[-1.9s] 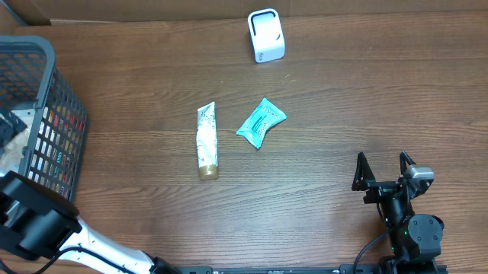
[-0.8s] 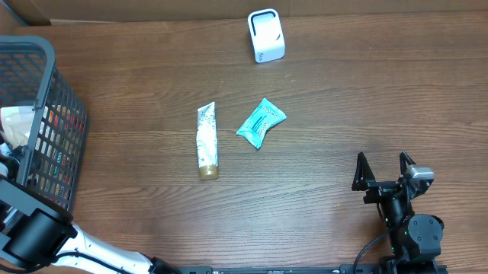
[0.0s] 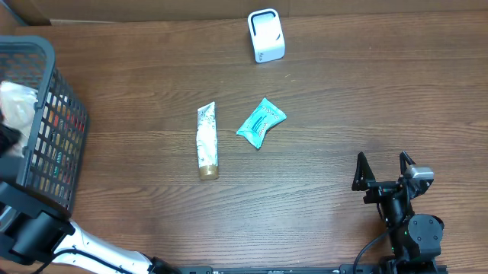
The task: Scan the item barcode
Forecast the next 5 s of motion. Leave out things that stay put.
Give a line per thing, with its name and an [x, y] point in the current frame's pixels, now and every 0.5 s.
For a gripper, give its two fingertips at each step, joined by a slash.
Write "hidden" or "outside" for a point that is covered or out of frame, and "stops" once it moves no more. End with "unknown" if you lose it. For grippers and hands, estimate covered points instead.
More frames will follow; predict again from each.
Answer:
cream plastic food pouch: [15, 111] [11, 102] [63, 74] [130, 56] [253, 81] [326, 118] [341, 144] [339, 152] stops
robot's left gripper: [2, 143]/[14, 132] outside outside [122, 18]/[122, 18] [272, 60]/[272, 60] [321, 96]/[322, 96] [296, 122]/[315, 124] [256, 88]/[280, 88] [57, 72]/[94, 51] outside outside/[8, 132]

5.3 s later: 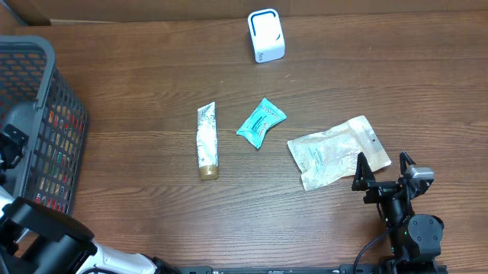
orange spaghetti packet: [53, 158] [55, 158] [65, 159] [57, 158] [45, 158] [41, 158] [40, 158] [39, 158] [37, 158] [50, 134] [54, 141]
grey plastic basket: [34, 132] [34, 132] [40, 132] [40, 132] [40, 132] [40, 132] [40, 132] [40, 132] [40, 132] [44, 128] [45, 125]
robot's left gripper: [6, 176]/[32, 143] [28, 175]/[59, 153] [65, 156]/[69, 153] [57, 148]/[57, 148] [25, 153]/[51, 139] [36, 177]/[69, 158] [27, 189]/[60, 165] [34, 184]/[58, 166] [47, 169]/[48, 167] [36, 116]/[37, 115] outside

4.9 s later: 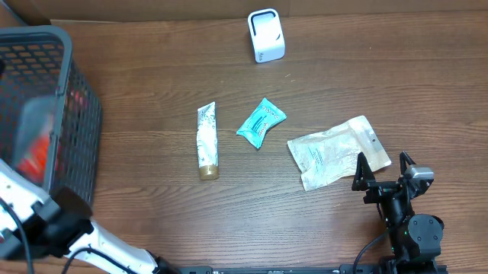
orange spaghetti packet: [50, 139] [72, 151] [72, 151] [72, 151] [72, 151] [71, 151] [66, 148] [20, 116] [22, 91] [130, 84] [221, 126]
robot's left gripper: outside outside/[13, 44] [4, 121]/[33, 100] [44, 150]/[76, 136] [56, 160]/[86, 146] [62, 156]/[79, 149] [64, 150]/[67, 149] [9, 113]/[12, 112] outside [143, 68]/[146, 68] [224, 124]/[226, 123]

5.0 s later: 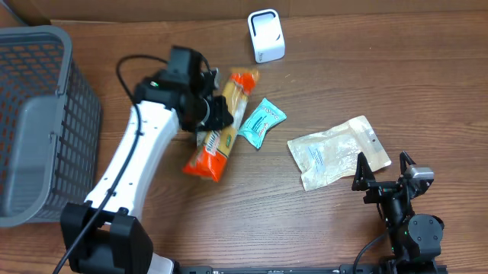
orange spaghetti packet: [222, 126] [203, 132] [193, 138] [191, 145] [190, 153] stops
robot's left gripper: [223, 120]/[225, 120] [199, 125]/[202, 125] [191, 140]/[197, 139] [183, 144]/[213, 137] [139, 147]/[174, 139] [110, 149]/[148, 145] [57, 158]/[99, 142] [63, 146]/[104, 132] [57, 102]/[98, 98] [61, 95]/[102, 93] [67, 121]/[107, 114]

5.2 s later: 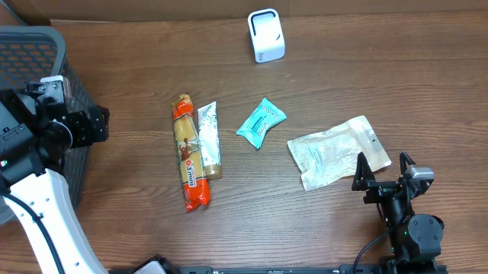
robot's left gripper: [63, 119]/[104, 112] [79, 118]/[118, 113] stops
robot's right gripper: [361, 154]/[400, 153] [361, 154]/[400, 153] [361, 154]/[400, 153] [361, 154]/[400, 153] [361, 154]/[400, 153] [361, 154]/[400, 153] [347, 161]/[384, 152] [344, 150]/[381, 144] [354, 154]/[375, 169] [356, 171]/[367, 187] [343, 147]/[353, 160]

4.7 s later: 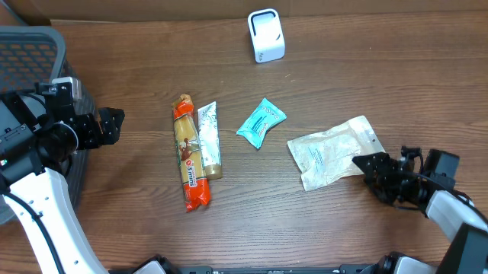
cream plastic food pouch: [339, 152] [327, 149] [325, 147] [335, 143] [334, 167] [336, 173] [338, 174] [339, 175] [339, 175] [343, 174] [365, 168]
robot's right gripper: [353, 161]/[365, 178] [338, 145]/[347, 153] [340, 148]/[340, 148] [354, 129]/[354, 129] [345, 152]/[345, 152] [284, 162]/[312, 155] [322, 109]/[349, 113] [377, 144]/[400, 154] [298, 164]/[321, 164] [291, 199]/[318, 198] [343, 183]/[374, 189]

